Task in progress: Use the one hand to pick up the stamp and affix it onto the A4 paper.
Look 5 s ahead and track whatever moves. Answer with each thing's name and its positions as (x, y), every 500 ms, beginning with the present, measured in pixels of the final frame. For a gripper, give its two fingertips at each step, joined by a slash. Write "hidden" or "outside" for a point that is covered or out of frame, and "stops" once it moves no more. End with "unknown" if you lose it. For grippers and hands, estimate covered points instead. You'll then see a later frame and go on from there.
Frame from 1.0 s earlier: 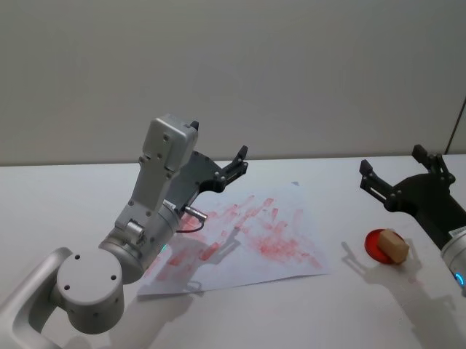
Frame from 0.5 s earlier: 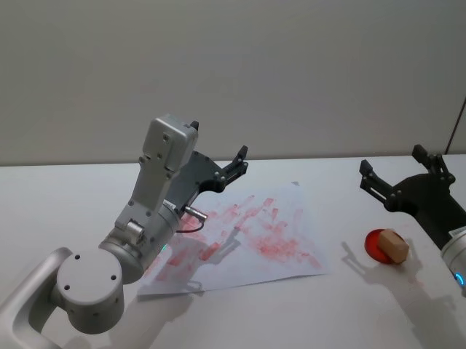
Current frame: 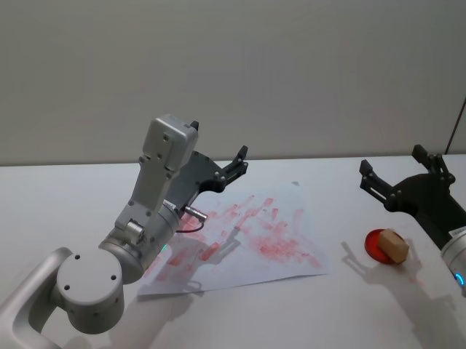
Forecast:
wooden block stamp: (393, 246) (393, 246) (393, 246) (393, 246) (393, 246) (393, 246) (393, 246) (395, 244) (374, 224) (329, 218) (300, 233)
robot's right gripper: (363, 167)/(413, 152) (369, 168)/(419, 154) (385, 197)/(435, 187) (380, 227)/(427, 216) (378, 247)/(423, 235) (381, 251)/(416, 241) (391, 250)/(406, 246) (394, 250)/(404, 247) (374, 231)/(384, 227) (330, 222)/(339, 217) (303, 239)/(311, 234)

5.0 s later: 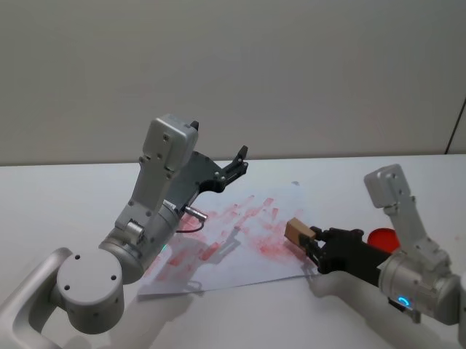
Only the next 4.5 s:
wooden block stamp: (300, 233) (289, 241) (288, 234) (325, 234) (361, 234) (397, 233) (399, 233) (391, 230) (386, 233) (387, 235)
robot's right gripper: (303, 239)/(311, 234) (291, 248)/(299, 243) (290, 239)/(298, 234) (318, 196)/(326, 191) (371, 207)/(381, 203) (397, 242)/(407, 238) (401, 241)/(411, 237) (391, 236)/(400, 232) (381, 237)/(399, 230) (371, 241)/(406, 226)

